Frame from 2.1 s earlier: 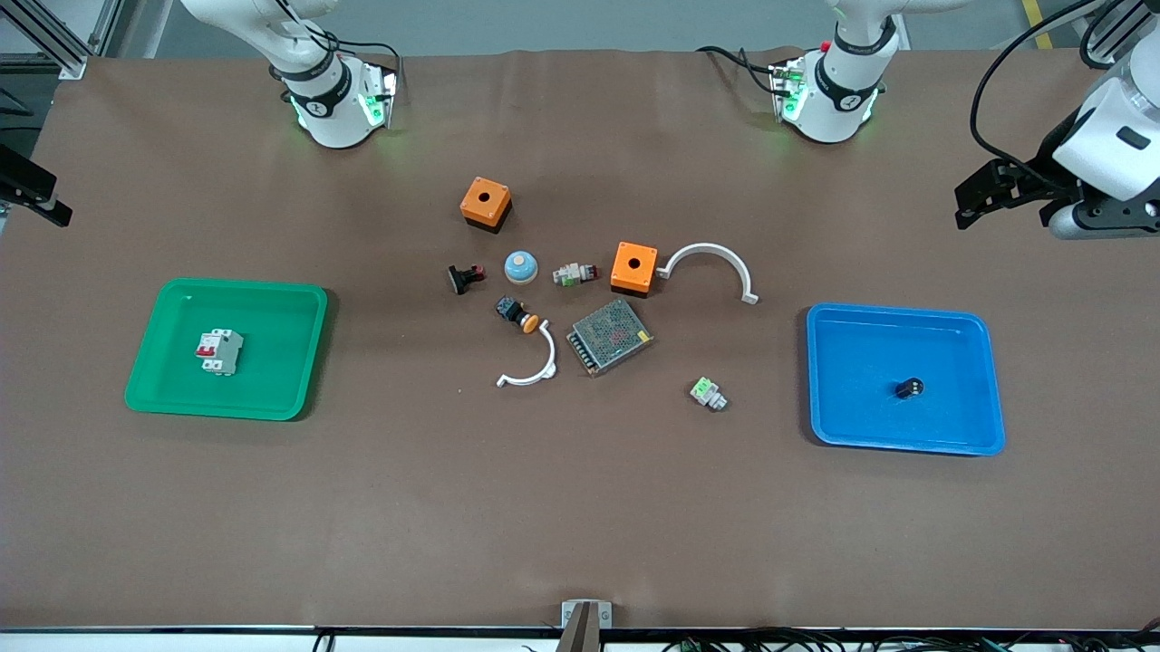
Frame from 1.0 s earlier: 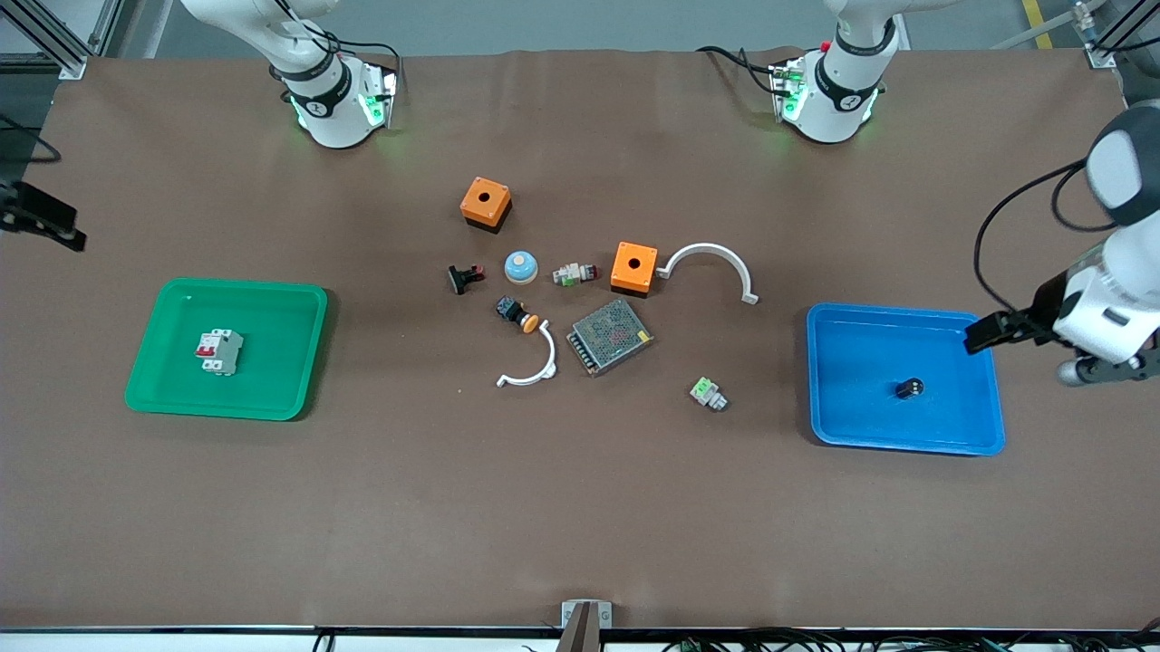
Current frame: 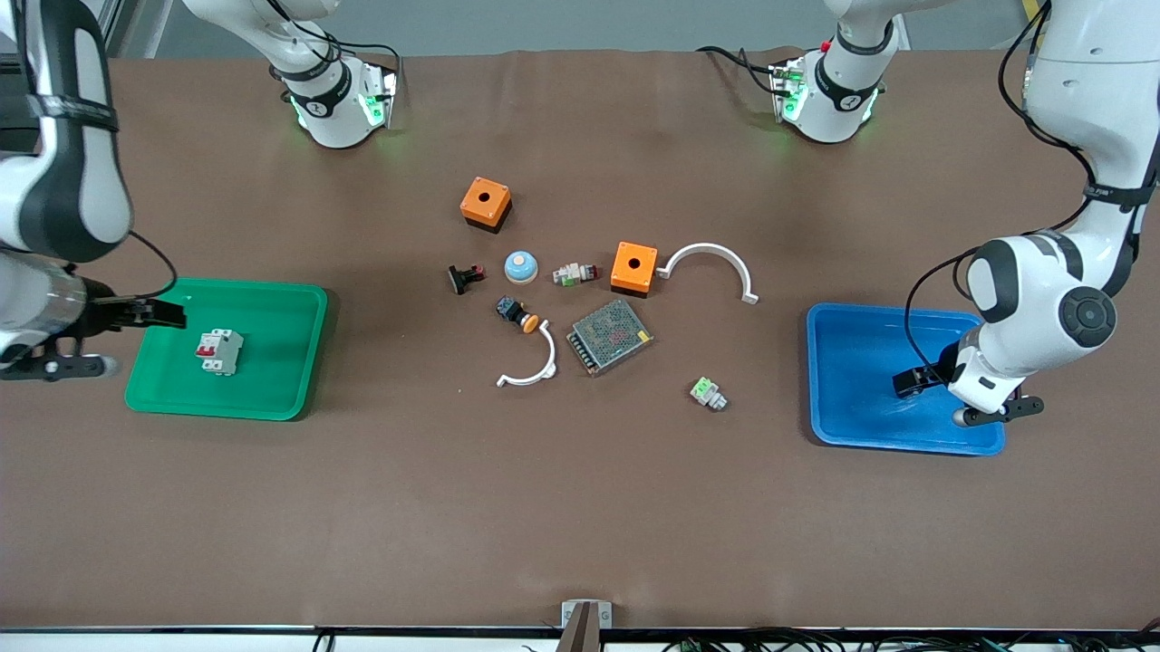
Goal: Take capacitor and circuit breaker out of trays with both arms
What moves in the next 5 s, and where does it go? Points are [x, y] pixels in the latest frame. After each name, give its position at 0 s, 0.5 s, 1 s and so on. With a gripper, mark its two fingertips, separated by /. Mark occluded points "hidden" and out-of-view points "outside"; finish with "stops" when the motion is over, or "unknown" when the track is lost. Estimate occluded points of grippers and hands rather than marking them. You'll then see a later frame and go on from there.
small black capacitor: [910, 388] [910, 388] [910, 388] [910, 388] [911, 394] [851, 370] [779, 342] [719, 328] [695, 329] [704, 329] [712, 324]
white circuit breaker with red switches: [219, 351] [219, 351] [219, 351] [219, 351] [219, 351] [213, 351] [210, 353] [297, 369] [404, 378] [446, 379] [463, 370]
robot's left gripper: [899, 388]/[944, 379] [901, 394]/[937, 386] [901, 393]/[929, 387] [902, 392]/[918, 389] [905, 405]/[922, 402] [870, 378]/[890, 376] [781, 351]/[800, 347] [717, 331]/[734, 325] [702, 329]/[717, 323] [710, 361]/[750, 341] [835, 421]/[882, 394]
robot's right gripper: [120, 324]/[180, 322] [129, 331]/[181, 325] [160, 344]/[210, 337] [183, 355]/[231, 349] [196, 355]/[226, 351] [201, 350]/[221, 347] [193, 350]/[213, 348] [283, 370]/[305, 371] [402, 373]/[424, 374] [428, 378]/[448, 380] [457, 358]/[477, 361]

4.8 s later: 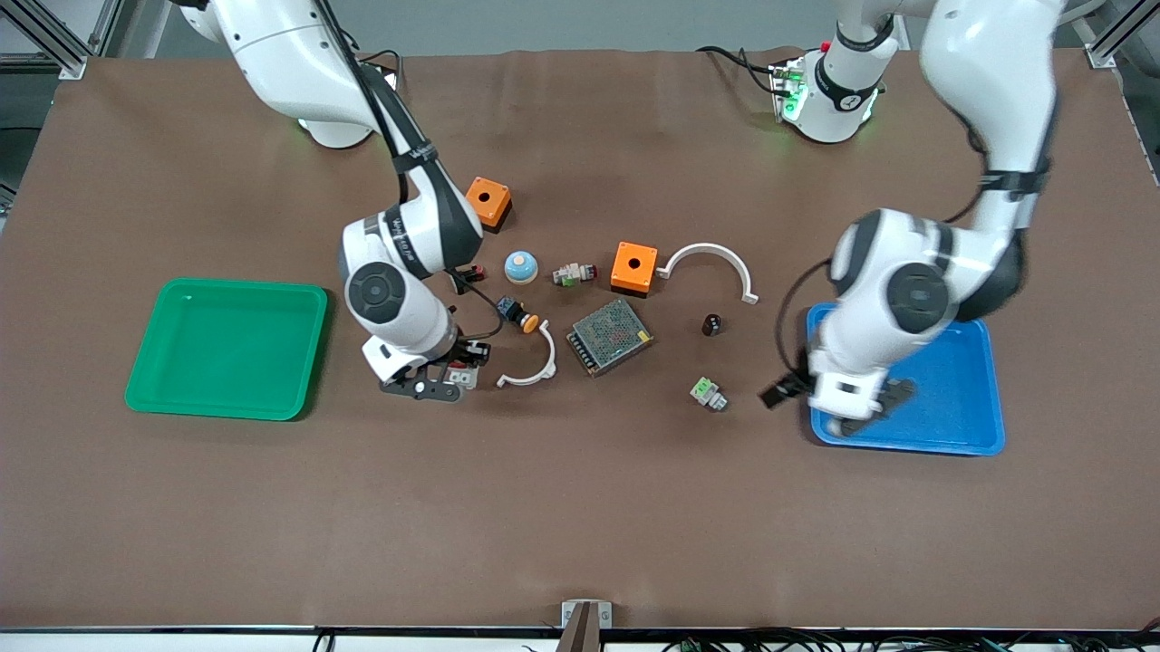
robot's left gripper: [768, 398]/[811, 372] [889, 433]/[939, 406] [960, 424]/[1016, 392] [1008, 354]/[1075, 328] [1087, 248]/outside [1076, 219]/[1158, 209] [1074, 220]/[1157, 209] [1068, 220]/[1149, 211] stops
robot's right gripper: [452, 361]/[473, 363] [454, 359]/[473, 362] [454, 360]/[474, 364] [431, 353]/[481, 361] [275, 281]/[338, 283] [110, 231]/[175, 225] [28, 224]/[96, 218] outside/[45, 233] outside/[53, 252] [15, 265]/[97, 262] [2, 259]/[84, 257]

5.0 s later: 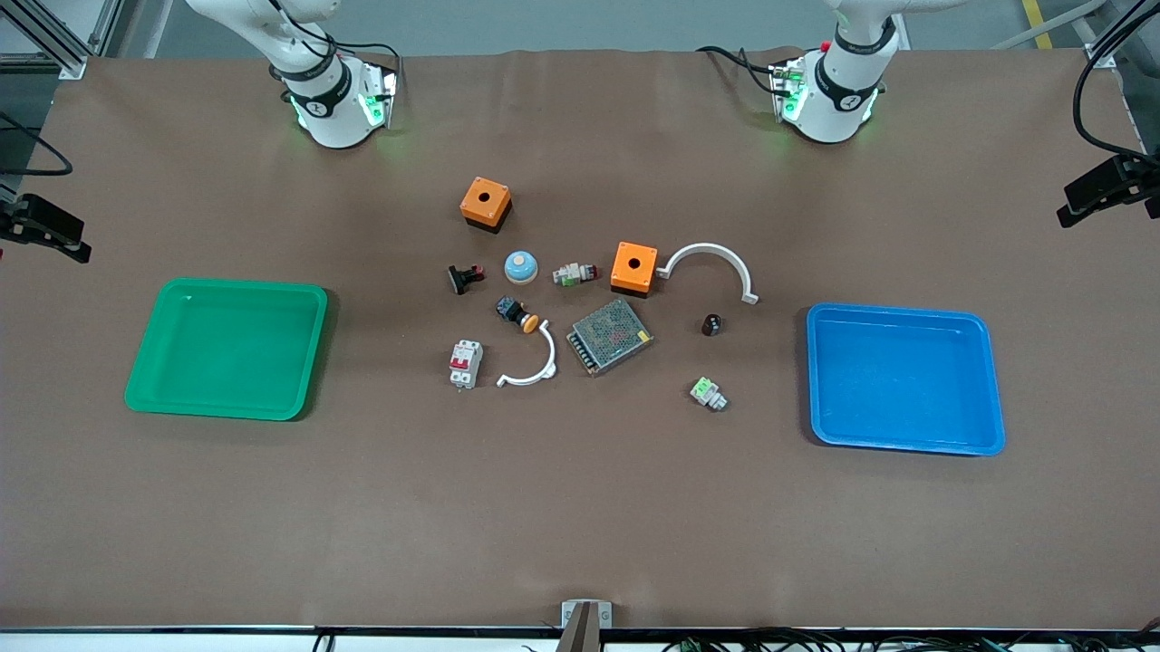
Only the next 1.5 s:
robot's left gripper: [1064, 221]/[1145, 212] [1056, 222]/[1137, 214] [1031, 222]/[1112, 217] [991, 219]/[1072, 219]

